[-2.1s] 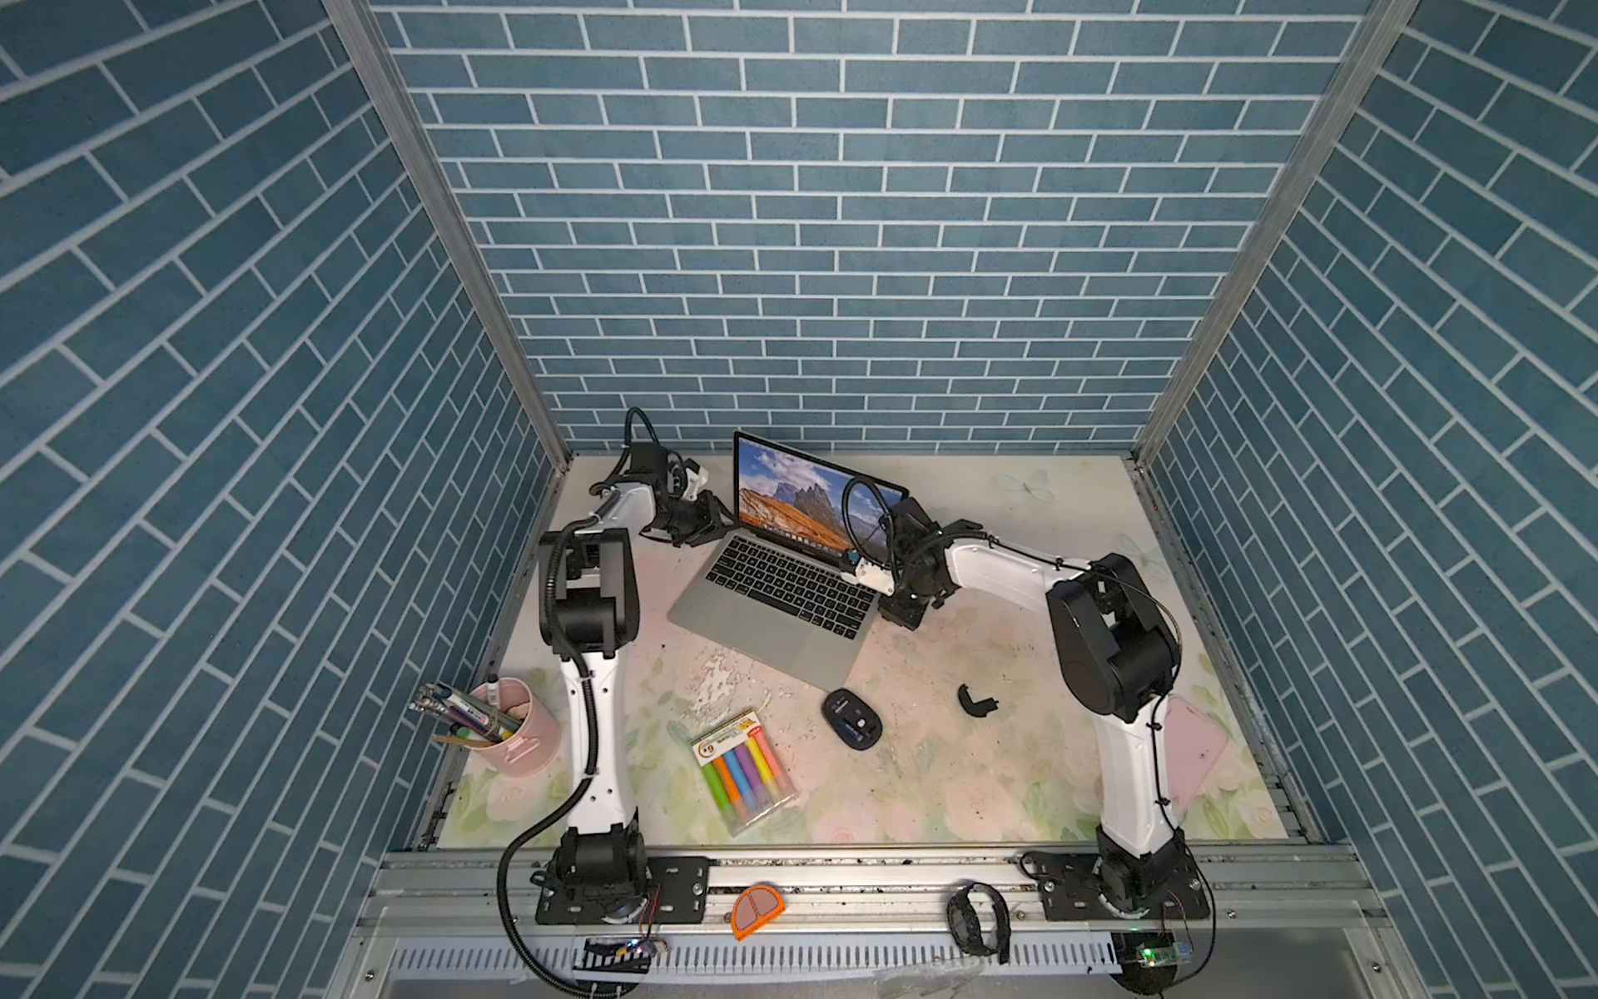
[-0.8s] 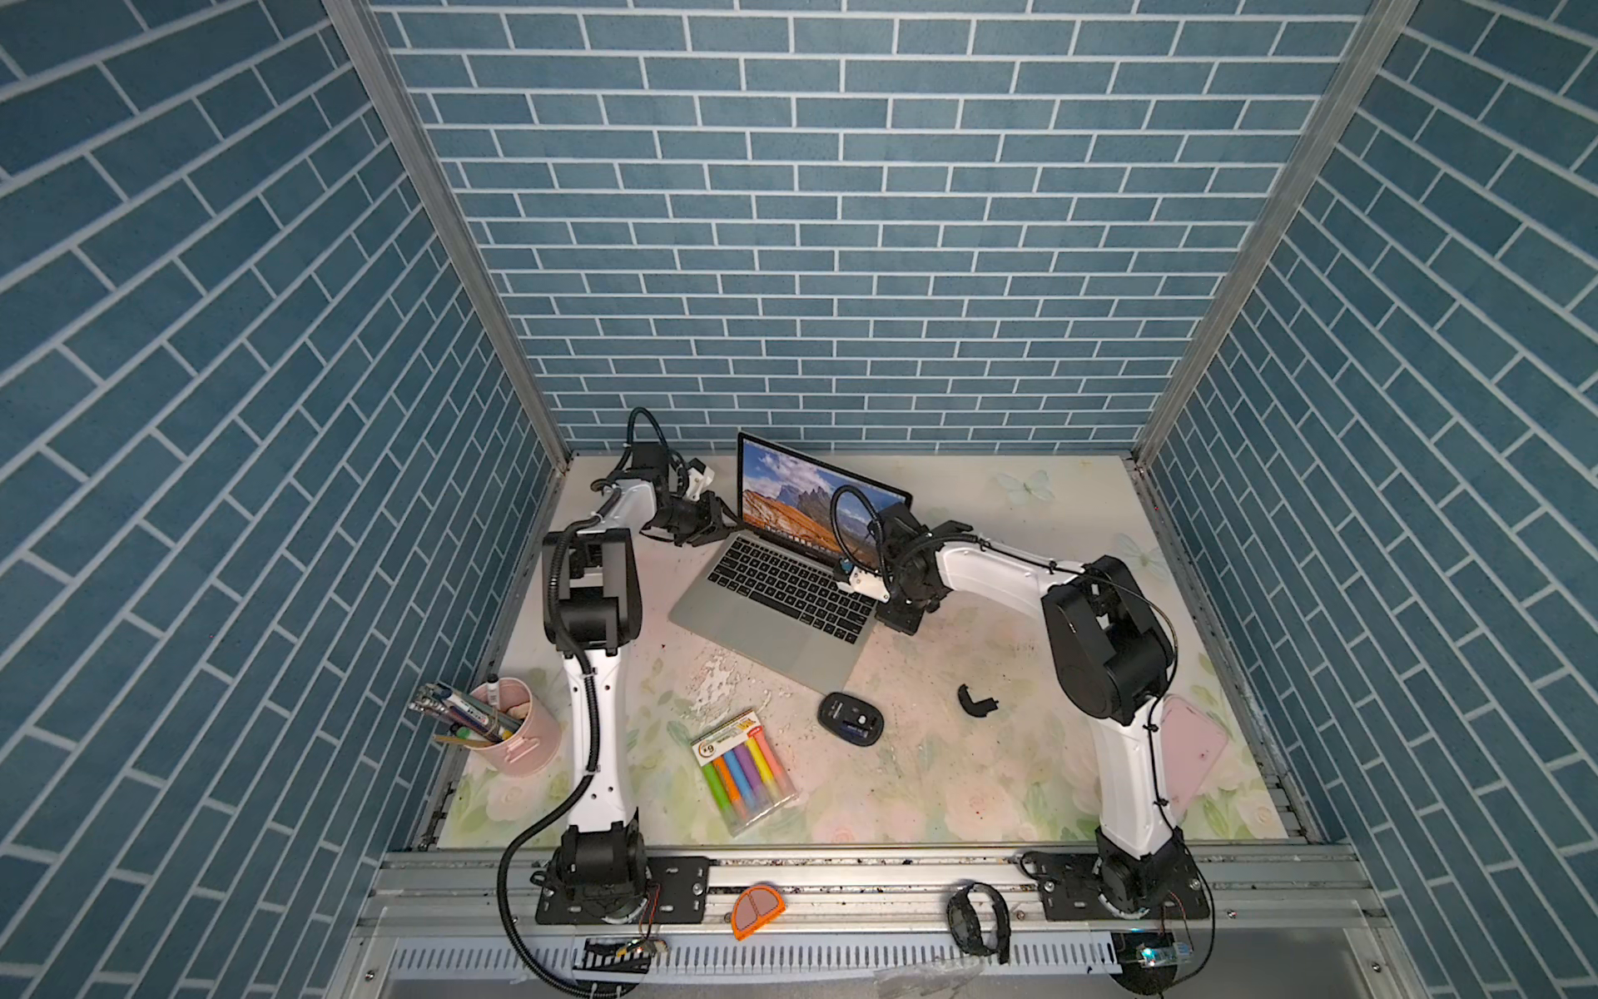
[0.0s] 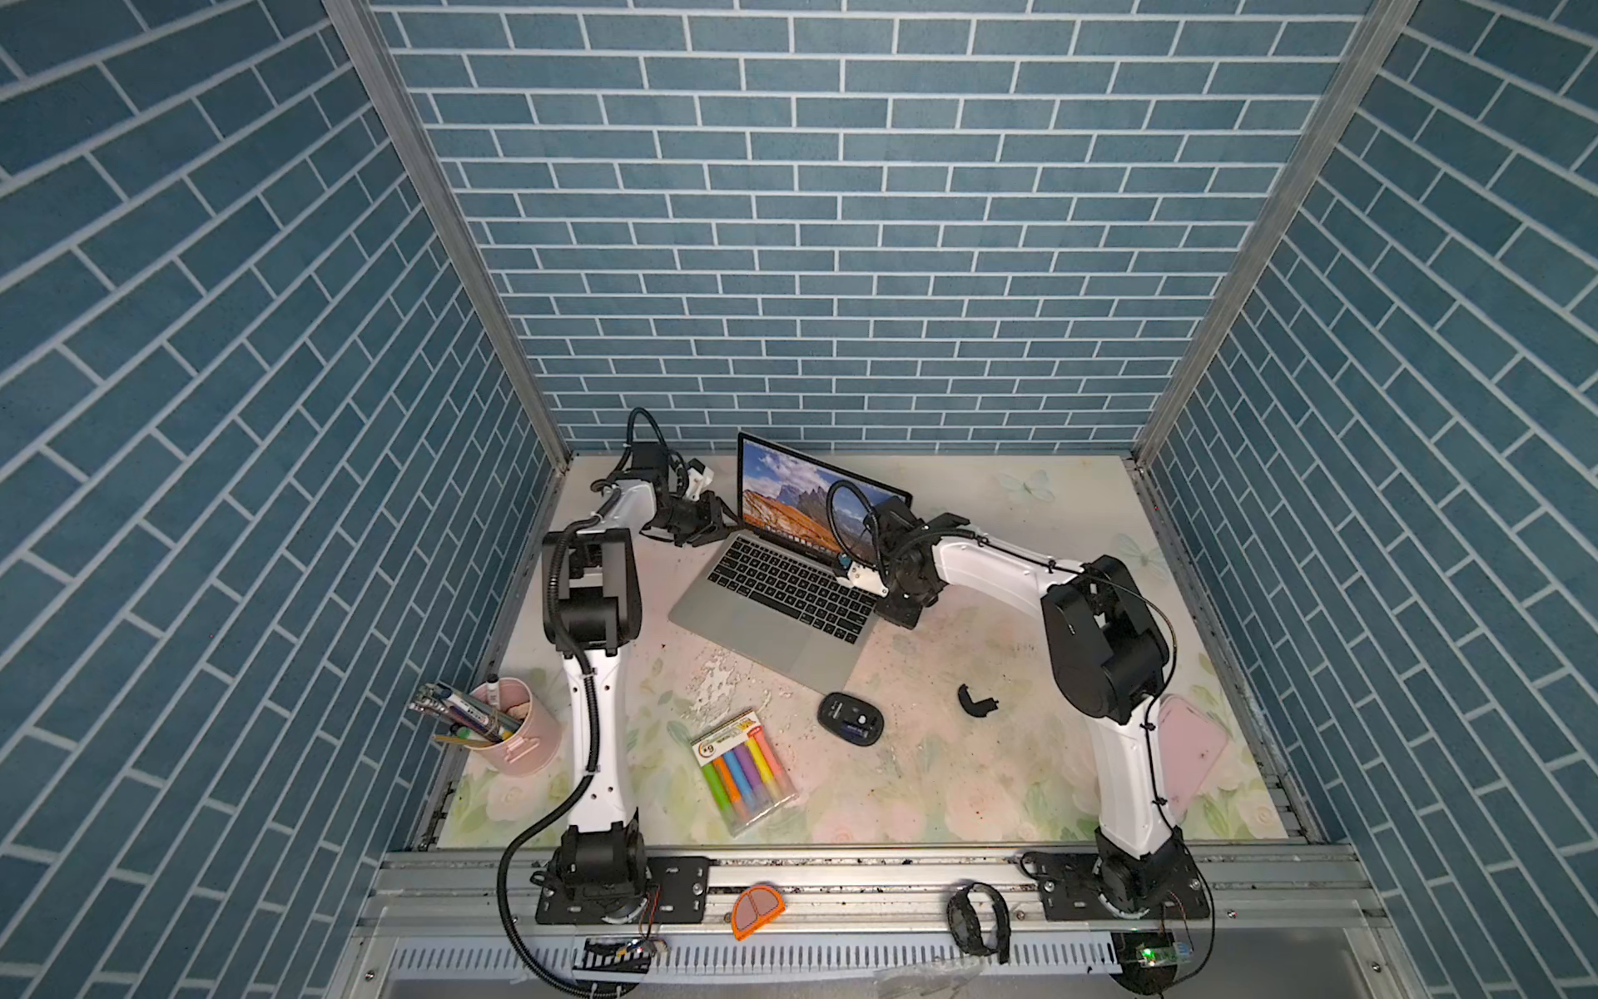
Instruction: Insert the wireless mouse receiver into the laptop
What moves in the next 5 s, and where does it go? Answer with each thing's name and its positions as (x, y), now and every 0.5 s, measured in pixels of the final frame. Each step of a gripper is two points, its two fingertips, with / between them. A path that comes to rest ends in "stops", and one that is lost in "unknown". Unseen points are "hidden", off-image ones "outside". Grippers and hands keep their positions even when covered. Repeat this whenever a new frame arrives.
robot's left gripper: (733, 533)/(744, 526) (733, 533)/(744, 526) (733, 533)/(744, 526) (733, 533)/(744, 526) (733, 534)/(745, 527) (727, 539)/(742, 530) (702, 556)/(719, 544) (680, 579)/(696, 567) (680, 601)/(695, 590) (693, 623)/(708, 612) (683, 643)/(704, 629)
robot's right gripper: (889, 616)/(892, 609) (890, 621)/(893, 615) (887, 621)/(890, 615) (884, 623)/(887, 617) (882, 623)/(885, 617) (881, 625)/(888, 613) (895, 627)/(901, 619) (883, 623)/(886, 620) (879, 609)/(881, 607) (889, 589)/(891, 587) (920, 593)/(923, 590)

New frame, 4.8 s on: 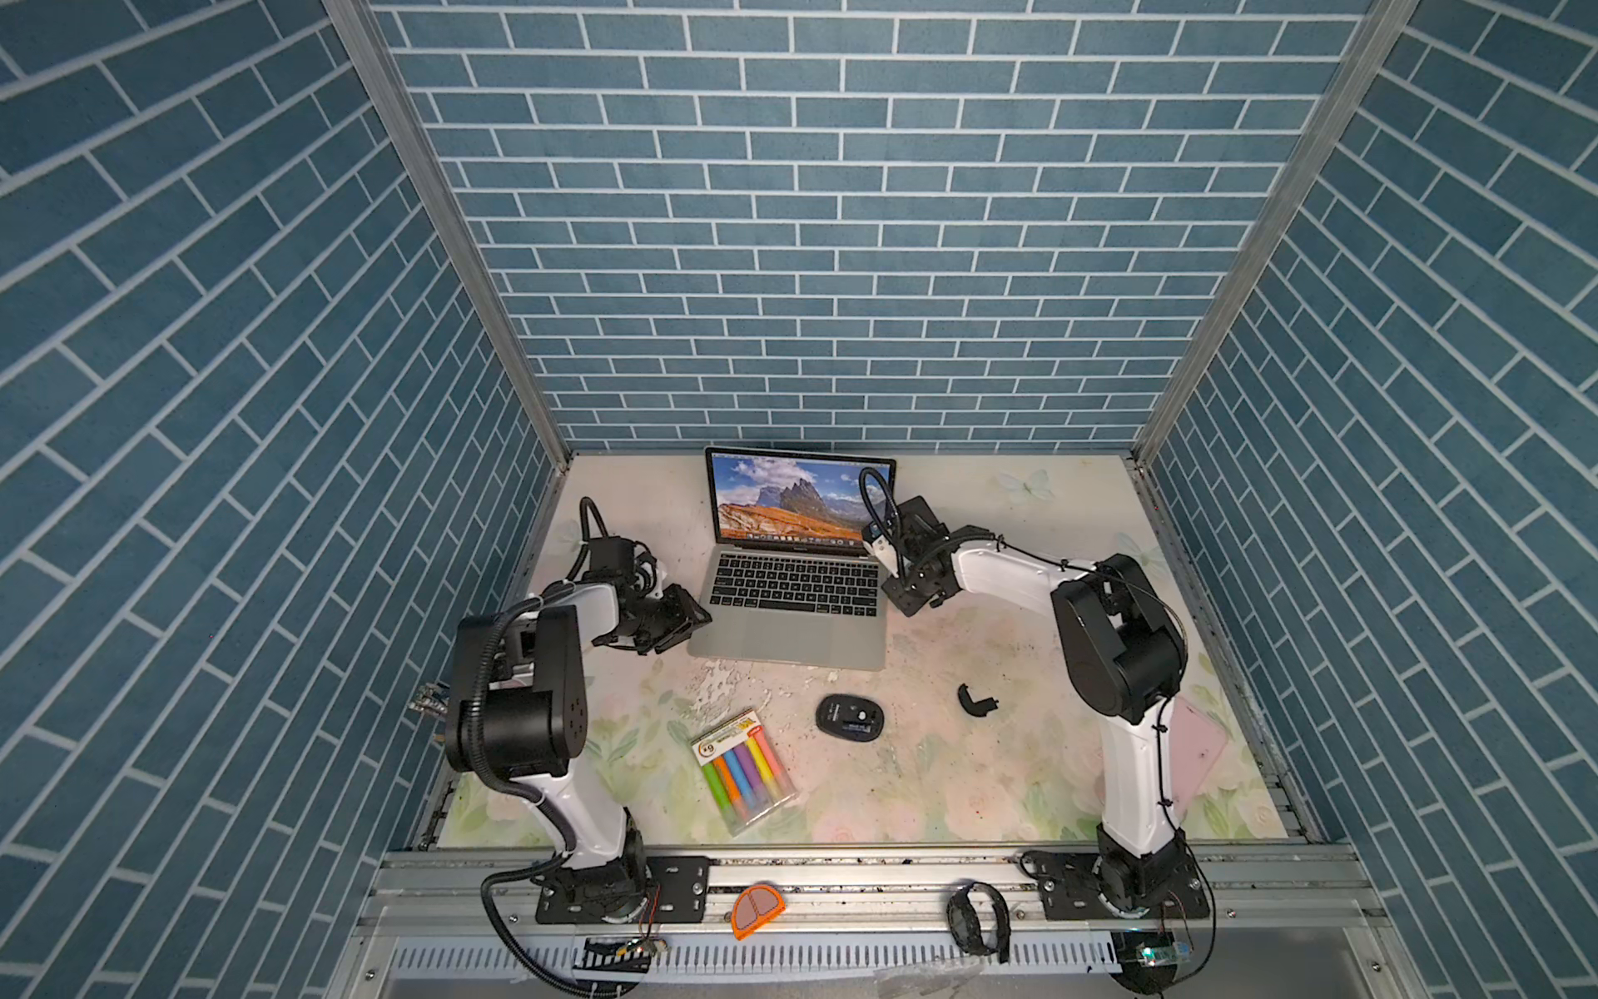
robot's left gripper: (693, 633)/(710, 620) (691, 629)/(719, 621) (760, 616)/(791, 651) (829, 671)/(833, 730) (851, 691)/(846, 746) (877, 691)/(883, 728) (853, 699)/(879, 748) (846, 701)/(874, 736) stops
robot's right gripper: (902, 591)/(905, 589) (936, 598)/(941, 595) (952, 646)/(968, 642) (956, 681)/(975, 679) (957, 677)/(976, 675) (961, 678)/(981, 676) (959, 680)/(979, 678) (956, 683)/(978, 680) (953, 688)/(980, 684) (949, 700)/(969, 694) (958, 701)/(965, 698)

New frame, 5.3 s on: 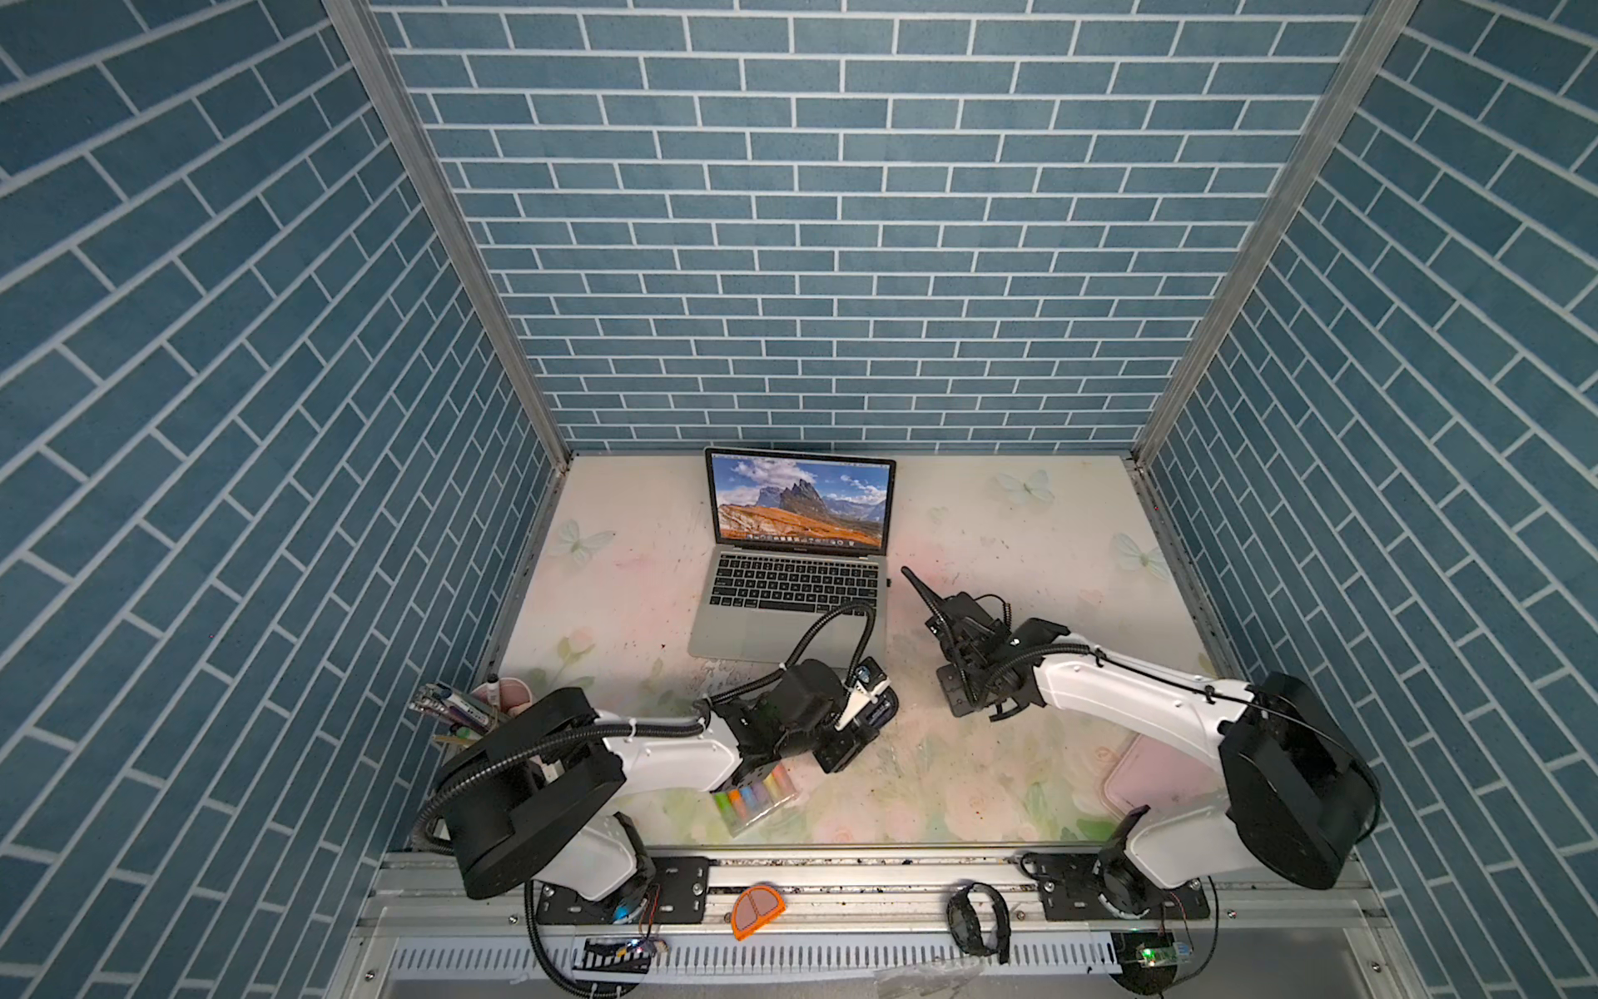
black wireless mouse: (871, 712) (889, 710) (897, 711) (899, 714) (897, 708) (892, 711) (896, 706) (897, 703) (899, 694) stops
robot's left gripper: (854, 703)/(876, 735) (876, 695)/(894, 731) (883, 698)/(900, 735) (884, 703)/(899, 740) (882, 697)/(899, 732) (879, 702)/(896, 736) (881, 697)/(899, 731) (881, 697)/(899, 731) (884, 685)/(903, 718) stops
robot's right gripper: (965, 686)/(965, 686) (946, 668)/(946, 668) (921, 686)/(922, 686) (914, 680)/(915, 680) (909, 675)/(909, 675) (909, 678)/(909, 678) (910, 677)/(915, 679) (913, 670)/(923, 674) (924, 654)/(947, 657) (910, 661)/(937, 659) (908, 672)/(935, 667)

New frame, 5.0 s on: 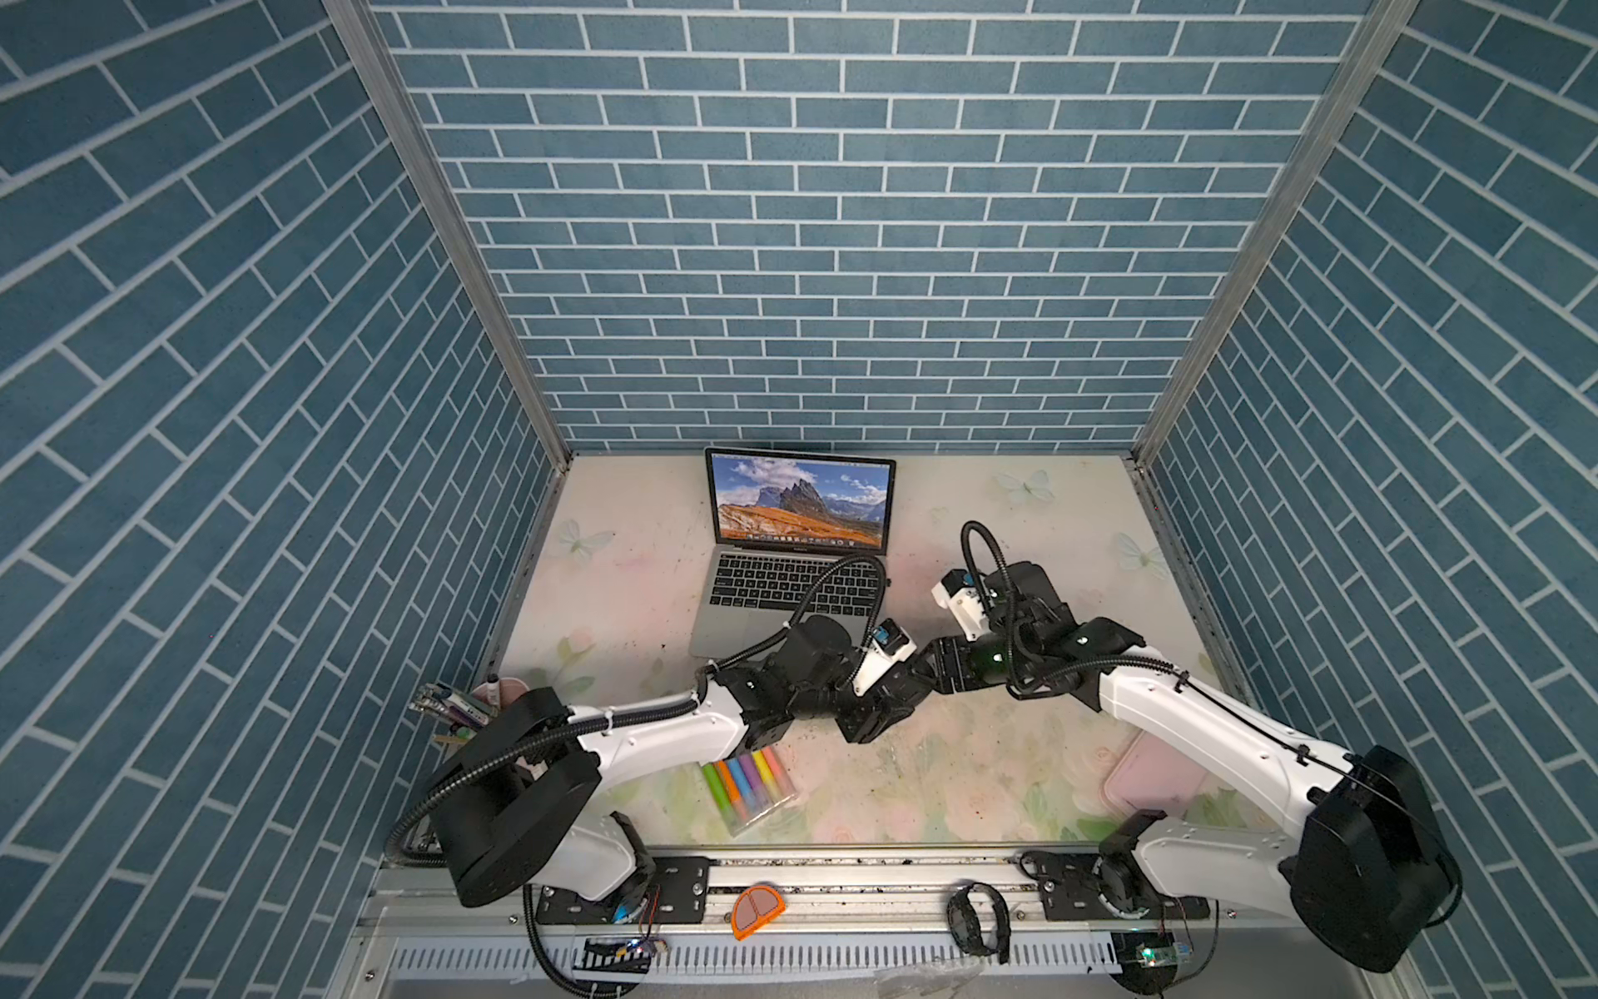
black wireless mouse: (906, 684) (901, 682) (901, 682) (899, 674) (901, 654) (896, 639) (904, 632) (909, 627) (910, 621) stops
black battery cover: (919, 669) (914, 667) (914, 667) (911, 659) (914, 637) (909, 622) (914, 614) (919, 609) (920, 602) (921, 595) (924, 589)
robot's left gripper: (890, 678)/(911, 710) (888, 676)/(909, 707) (888, 675)/(909, 706) (891, 667)/(913, 697) (889, 649)/(914, 677) (885, 636)/(912, 660) (891, 631)/(919, 653) (896, 629)/(924, 649) (894, 625)/(922, 644) (899, 611)/(928, 631) (904, 603)/(932, 625)
robot's right gripper: (908, 672)/(935, 667) (907, 675)/(931, 670) (908, 674)/(931, 668) (899, 673)/(929, 668) (926, 619)/(955, 625) (928, 593)/(947, 604) (921, 595)/(936, 605) (920, 595)/(928, 601) (924, 592)/(926, 593) (931, 592)/(951, 606) (933, 578)/(954, 599)

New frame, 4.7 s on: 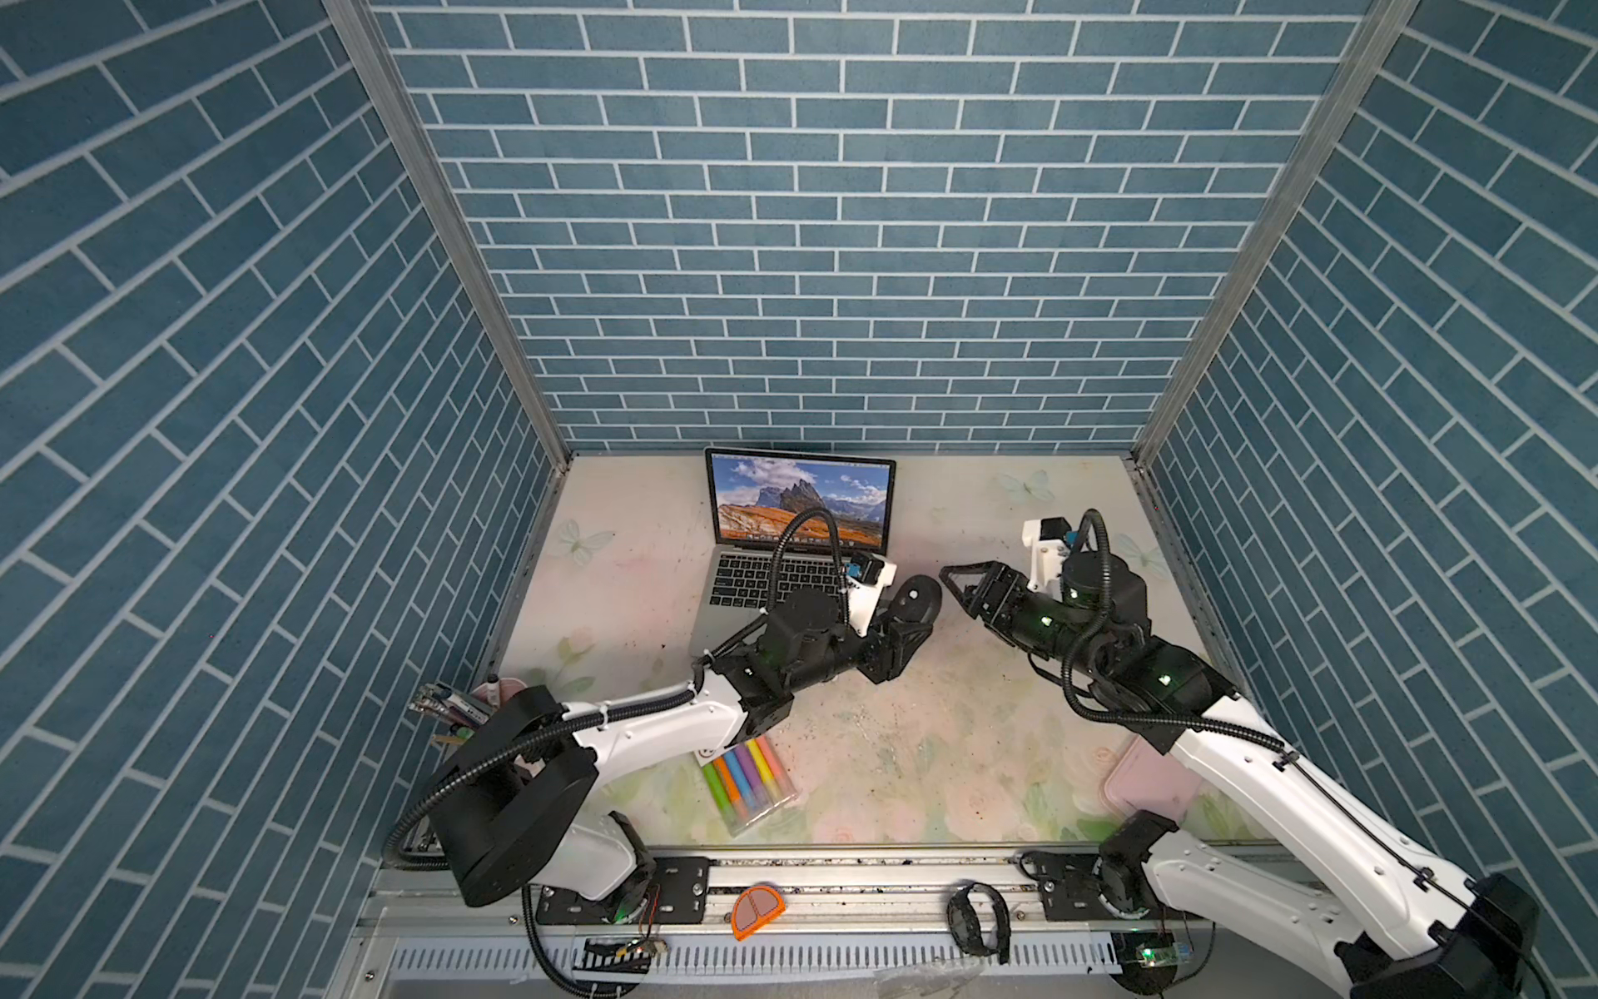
robot's right gripper: (945, 570)/(967, 588) (931, 579)/(947, 597) (929, 579)/(937, 590) (928, 583)/(936, 594) (915, 597)/(930, 617) (914, 610)/(926, 622) (934, 585)/(956, 607) (936, 586)/(951, 604) (935, 588)/(941, 596) (928, 586)/(932, 592) (928, 603)/(945, 622)

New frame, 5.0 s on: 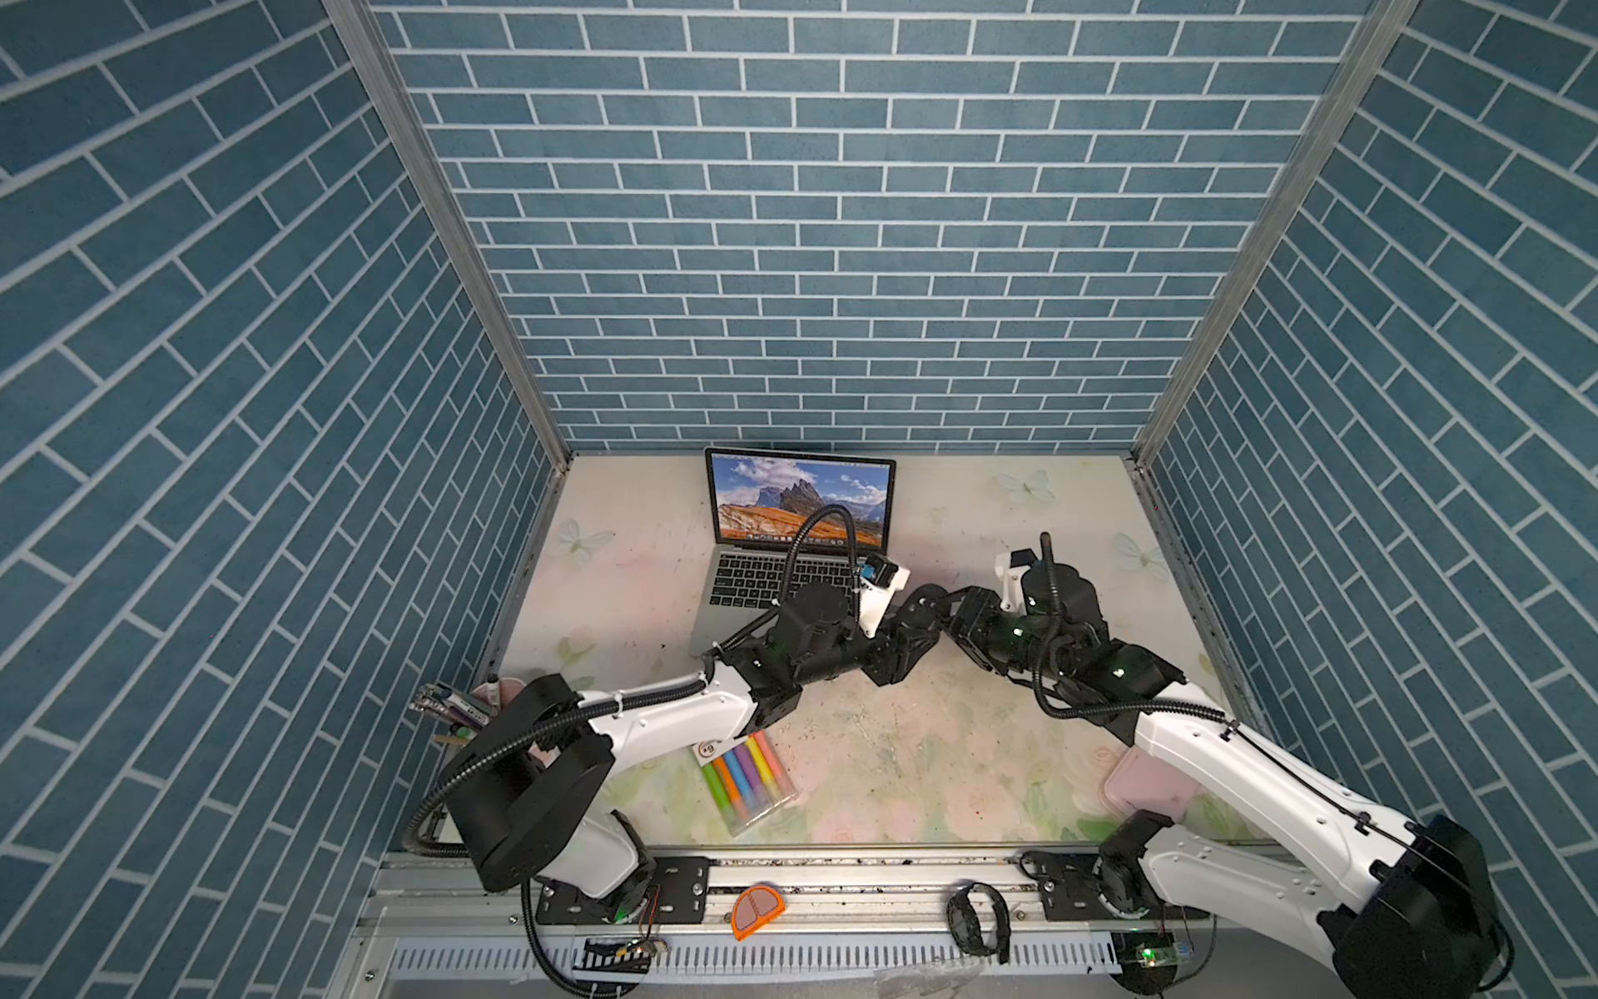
black wireless mouse: (916, 619) (925, 628) (933, 637) (905, 672) (872, 713) (877, 726) (897, 716) (901, 707) (901, 708) (886, 725) (871, 729)
robot's left gripper: (910, 614)/(937, 636) (914, 618)/(939, 638) (877, 611)/(923, 644) (700, 622)/(758, 609) (684, 664)/(735, 637) (683, 672)/(734, 644) (685, 676)/(736, 648) (693, 678)/(744, 658) (718, 678)/(751, 666) (719, 676)/(752, 665) (700, 635)/(747, 627)
robot's right gripper: (927, 603)/(944, 622) (913, 613)/(923, 623) (925, 617)/(940, 623) (887, 667)/(905, 662) (881, 693)/(894, 679) (894, 707)/(906, 690) (879, 738)/(901, 712) (924, 696)/(937, 691) (918, 690)/(927, 688) (905, 719)/(914, 718) (933, 670)/(952, 666)

